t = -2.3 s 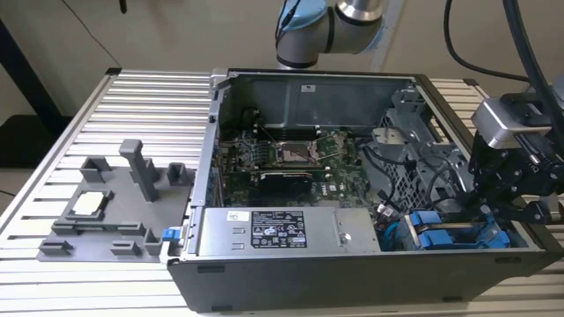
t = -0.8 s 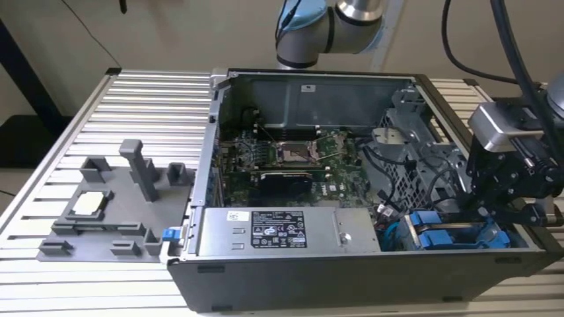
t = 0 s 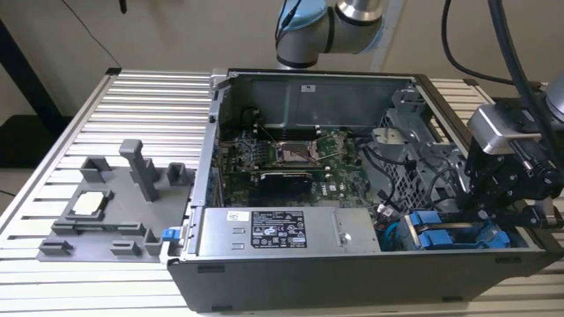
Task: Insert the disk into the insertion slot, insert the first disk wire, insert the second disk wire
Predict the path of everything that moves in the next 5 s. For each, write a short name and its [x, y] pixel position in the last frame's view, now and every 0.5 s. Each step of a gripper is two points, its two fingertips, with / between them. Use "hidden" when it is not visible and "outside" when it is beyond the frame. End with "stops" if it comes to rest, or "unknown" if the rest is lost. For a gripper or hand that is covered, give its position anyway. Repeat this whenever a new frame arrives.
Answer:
gripper: [467, 207]/[472, 215] [469, 203]/[475, 214] [476, 194]/[483, 205] [484, 185]/[491, 196] [491, 176]/[499, 187] [491, 175]/[499, 187] [487, 173]/[495, 184] [475, 166]/[482, 177] [462, 159]/[468, 170] [447, 153]/[453, 163] [433, 146]/[439, 156]

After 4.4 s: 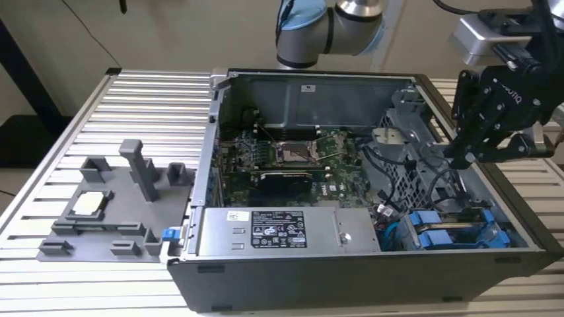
gripper: [450, 154]/[456, 165] [435, 147]/[441, 157] [430, 147]/[436, 157] [424, 147]/[430, 156] [424, 151]/[430, 160] [418, 154]/[424, 163] [410, 157]/[416, 166] [405, 160]/[411, 169] stops

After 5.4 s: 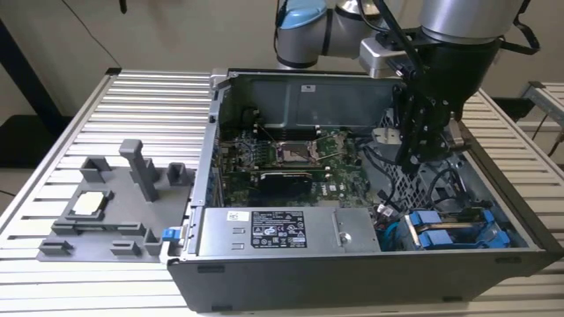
black disk cable with connector: [386, 158] [387, 158] [387, 158] [387, 158] [390, 161] [392, 164] [396, 168] [401, 173] [405, 176] [410, 177] [416, 178]
gripper: [404, 163]/[410, 171] [406, 165]/[408, 168] [406, 165]/[408, 168] [406, 165]/[408, 168] [407, 167]/[409, 170] [412, 177]/[415, 180] [418, 186]/[421, 190] [424, 192]/[427, 196] [431, 196]/[434, 200] [439, 200]/[442, 204] [446, 204]/[449, 208]

